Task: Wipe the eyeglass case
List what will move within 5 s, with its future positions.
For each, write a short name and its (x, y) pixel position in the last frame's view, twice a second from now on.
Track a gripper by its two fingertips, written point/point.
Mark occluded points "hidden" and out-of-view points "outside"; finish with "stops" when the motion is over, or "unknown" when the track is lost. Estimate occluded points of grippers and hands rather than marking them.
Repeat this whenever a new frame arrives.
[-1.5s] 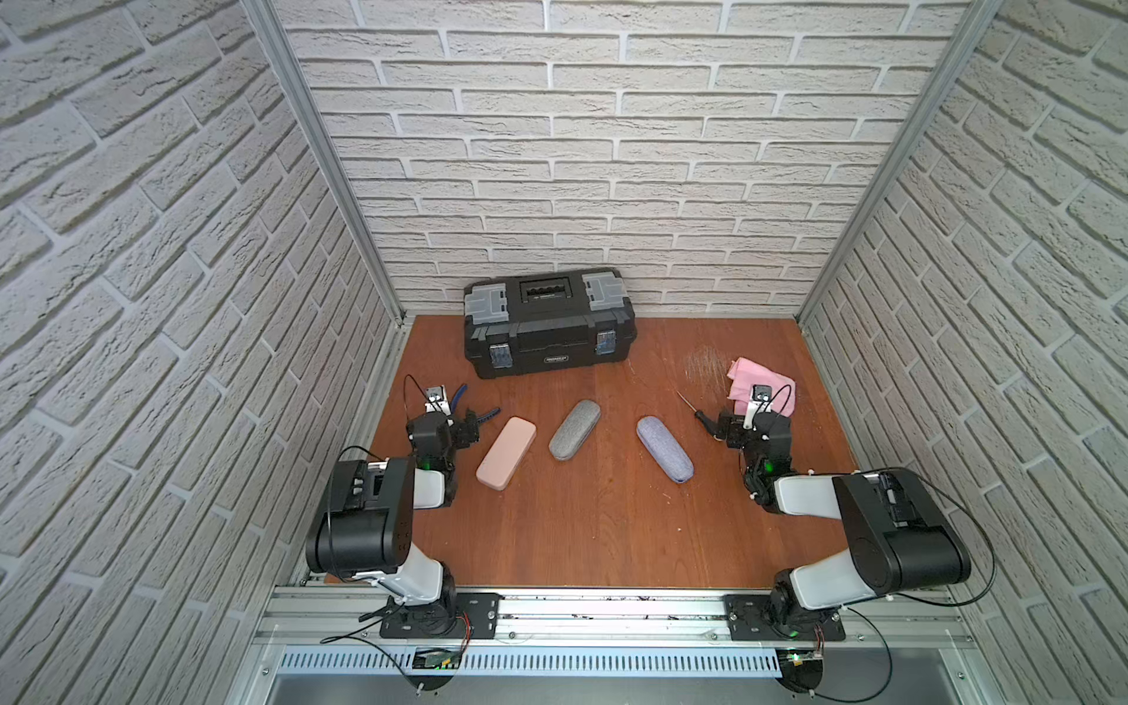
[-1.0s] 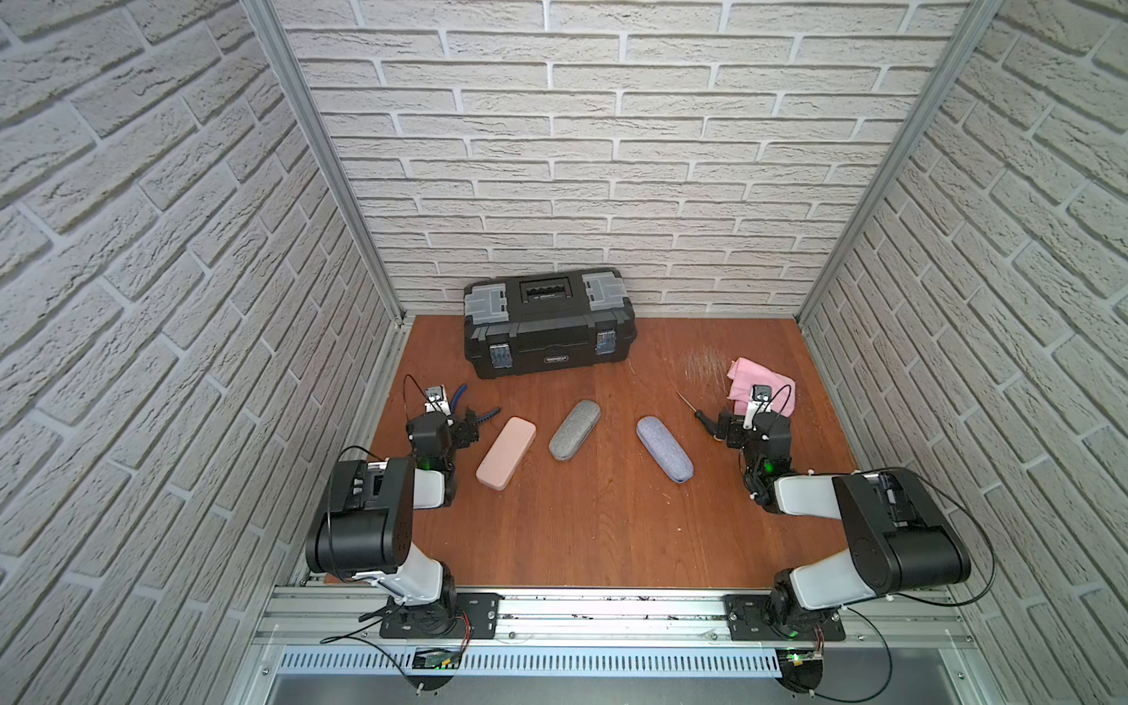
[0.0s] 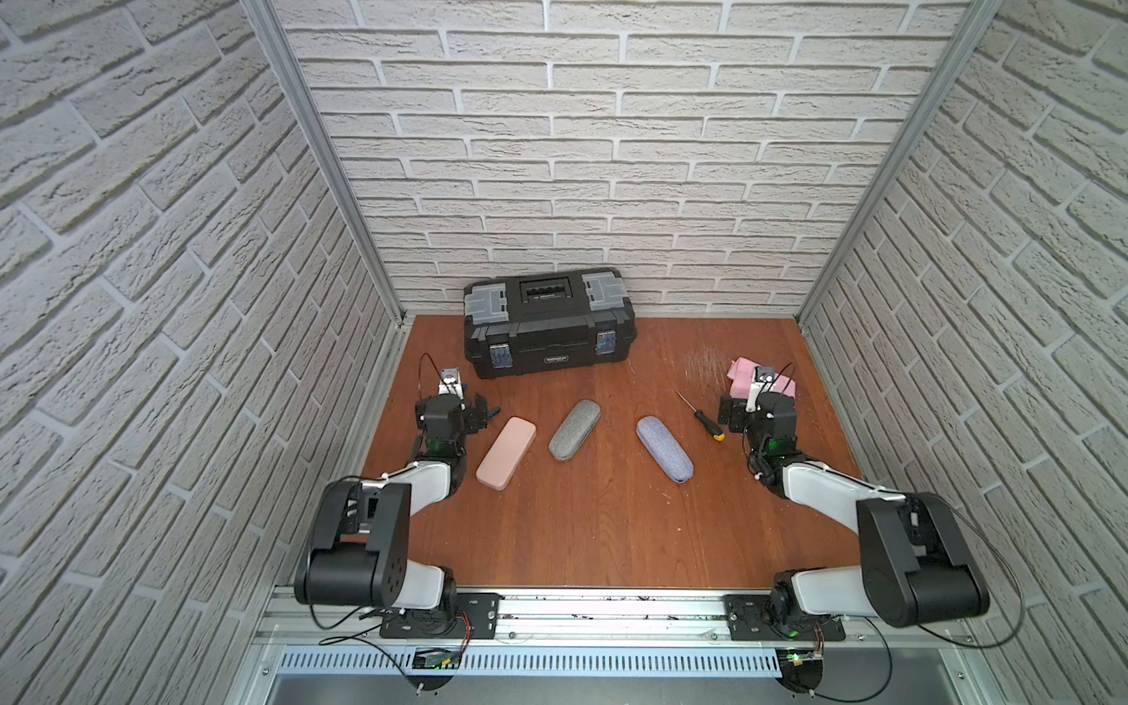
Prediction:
pink cloth: (761, 386) (761, 386) (761, 386) (761, 386) (761, 386) (761, 386) (761, 390) (761, 400) (758, 395) (744, 381) (721, 444)
robot's left gripper: (432, 399)/(475, 397) (417, 388)/(464, 375) (452, 395)/(495, 383) (506, 408)/(548, 407) (536, 399)/(574, 401) (536, 401)/(574, 403) (542, 396)/(579, 398) (564, 394)/(602, 398) (565, 397)/(605, 400) (571, 396)/(611, 398) (596, 405)/(633, 405)
robot's right gripper: (726, 395)/(770, 398) (751, 379)/(792, 398) (704, 412)/(738, 421) (664, 440)/(699, 439) (670, 436)/(698, 436) (657, 442)/(694, 443) (678, 405)/(719, 413) (740, 378)/(777, 393) (747, 388)/(759, 395) (748, 376)/(749, 377) (722, 440)/(724, 440)

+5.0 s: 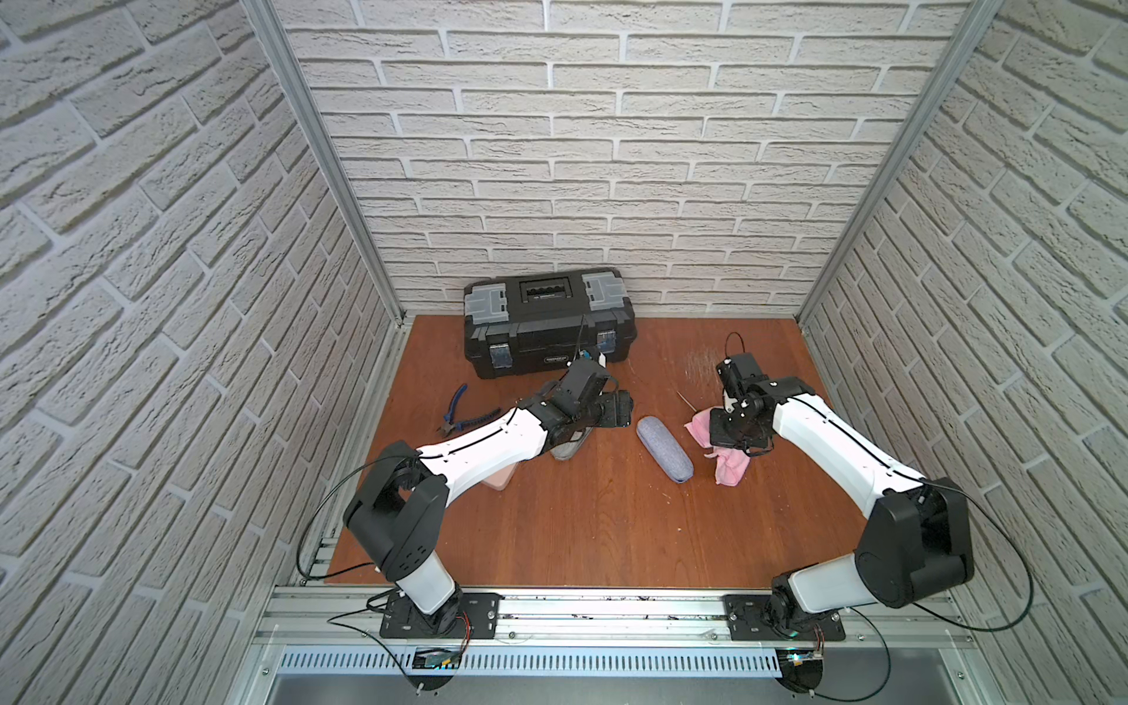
lavender eyeglass case: (665, 448) (650, 454) (636, 460) (627, 464) (625, 467) (624, 469) (624, 471) (627, 470) (629, 469) (634, 465) (638, 464)
pink cloth: (721, 444) (709, 464) (698, 483) (687, 490) (679, 478) (670, 465) (663, 462) (651, 459) (640, 456) (654, 441) (675, 442)
robot's left gripper: (596, 405)/(633, 405) (602, 428)/(640, 424) (592, 436)/(631, 436) (596, 452)/(634, 469) (597, 467)/(625, 495) (608, 461)/(627, 485) stops
robot's right gripper: (722, 440)/(724, 440) (694, 458)/(696, 459) (680, 476)/(686, 477) (683, 481)/(712, 481) (692, 485)/(694, 485) (674, 459)/(676, 460) (666, 454)/(668, 454) (652, 453)/(654, 454) (645, 450)/(647, 450) (660, 435)/(662, 435) (681, 435)/(684, 435)

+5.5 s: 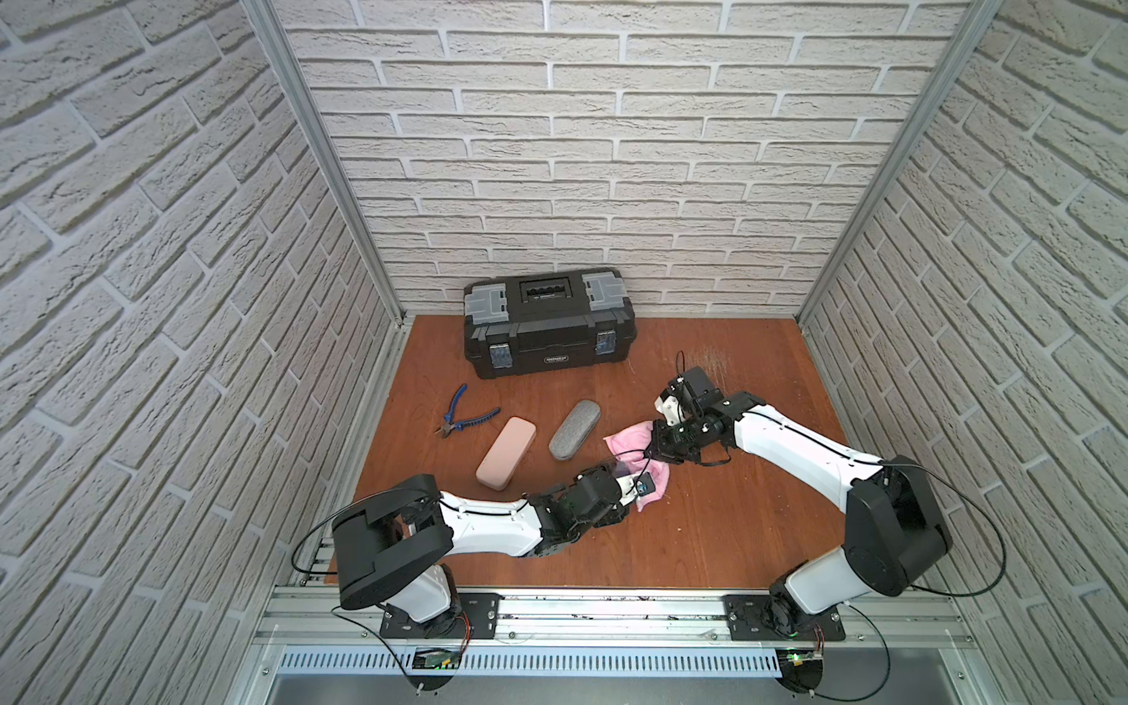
lavender eyeglass case: (633, 478) (631, 485) (633, 486) (636, 490) (641, 496) (649, 494) (659, 501) (656, 493) (644, 480) (643, 475) (636, 473)
pink cloth: (638, 458) (643, 456) (655, 456) (640, 478) (646, 479) (671, 446) (652, 460) (624, 458) (671, 446) (677, 474) (660, 488)
robot's left gripper: (615, 466)/(627, 491) (619, 483)/(628, 508) (619, 486)/(628, 511) (620, 487)/(629, 512) (623, 491)/(632, 515) (630, 493)/(638, 516) (638, 495)/(644, 518) (633, 491)/(640, 513) (622, 483)/(633, 507) stops
robot's right gripper: (647, 455)/(649, 456) (651, 456)/(653, 456) (686, 455)/(688, 455) (647, 476)/(649, 477) (655, 463)/(657, 463) (675, 440)/(677, 440) (662, 471)/(664, 472) (635, 456)/(637, 456) (691, 445)/(693, 445) (673, 465)/(676, 465) (669, 474)/(671, 475)

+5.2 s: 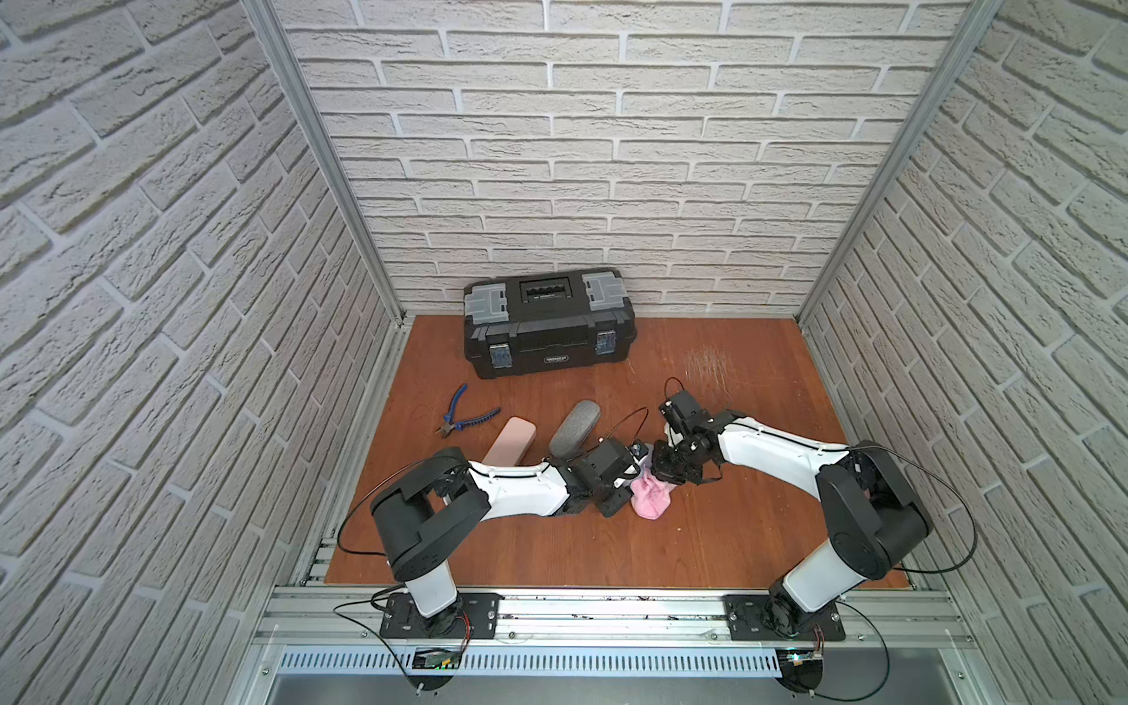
lavender eyeglass case: (633, 472) (629, 471) (638, 478) (638, 478) (643, 485) (650, 493) (645, 488) stops
pink cloth: (652, 492) (640, 497) (666, 442) (665, 453) (691, 478) (650, 446) (686, 435) (696, 467) (669, 472) (660, 487) (671, 478)
robot's left gripper: (612, 477)/(628, 497) (610, 475)/(627, 493) (618, 481)/(634, 501) (617, 482)/(633, 501) (620, 491)/(643, 513) (633, 500)/(658, 516) (620, 468)/(643, 488) (624, 478)/(640, 509) (619, 485)/(631, 512) (624, 479)/(637, 507) (625, 480)/(637, 504)
robot's right gripper: (653, 478)/(655, 479) (638, 487)/(640, 488) (669, 438)/(671, 439) (671, 451)/(673, 451) (696, 471)/(698, 472) (656, 440)/(659, 441) (691, 431)/(693, 431) (703, 461)/(706, 461) (675, 467)/(678, 468) (660, 482)/(662, 483) (692, 467)/(695, 468)

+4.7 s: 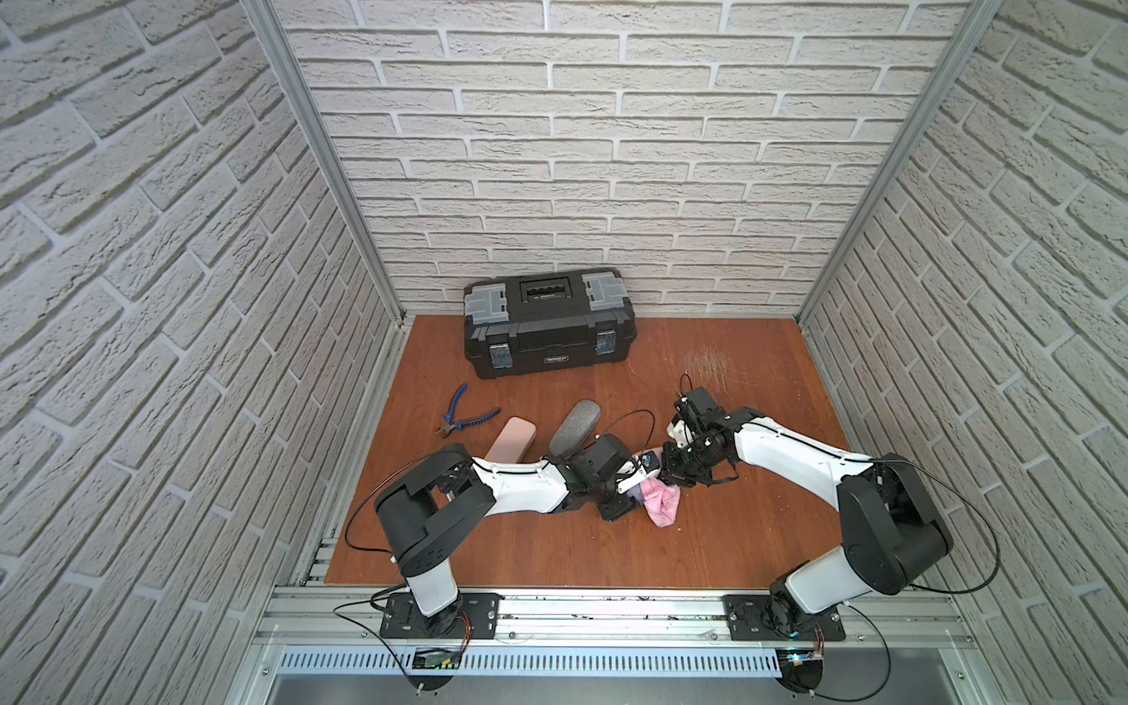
pink cloth: (659, 493) (679, 467) (669, 463) (670, 458) (680, 453) (665, 456) (632, 455) (647, 439) (669, 448) (675, 469) (671, 472)
robot's right gripper: (660, 482)/(662, 483) (683, 463)/(686, 463) (700, 456)/(703, 456) (676, 464)/(678, 465) (656, 472)/(658, 472) (643, 442)/(645, 442) (682, 457)/(684, 458) (642, 466)/(644, 466) (670, 430)/(672, 429) (678, 465)/(680, 465) (673, 471)/(675, 472)

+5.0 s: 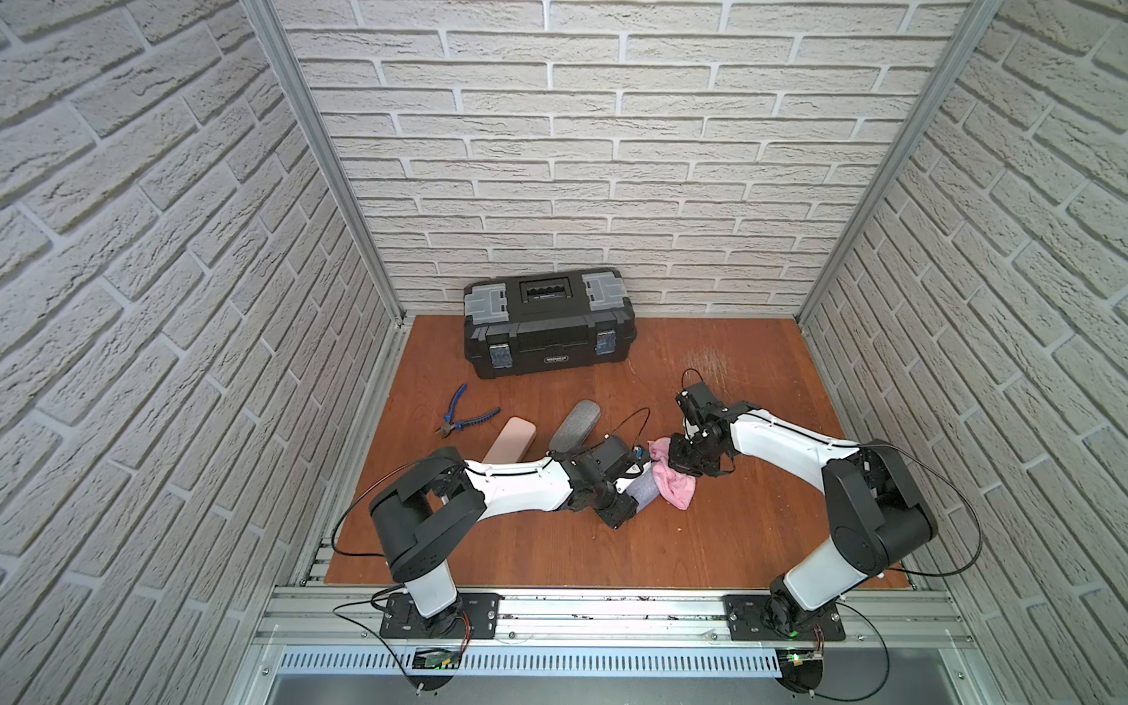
lavender eyeglass case: (640, 486) (633, 488) (633, 482) (637, 475) (639, 470) (637, 468) stops
pink cloth: (671, 472) (661, 479) (650, 478) (666, 475) (672, 480) (642, 497) (660, 474) (657, 488) (654, 478) (657, 472) (647, 499)
robot's left gripper: (614, 495)/(632, 513) (610, 499)/(630, 513) (613, 491)/(634, 501) (618, 488)/(636, 490) (625, 490)/(639, 487) stops
robot's right gripper: (673, 471)/(675, 472) (664, 478)/(666, 479) (647, 488)/(649, 490) (683, 461)/(685, 462) (675, 463)/(677, 463) (634, 501)/(636, 501) (681, 449)/(683, 450) (658, 472)/(660, 472) (633, 486)/(635, 487) (685, 448)/(688, 448) (644, 485)/(646, 485)

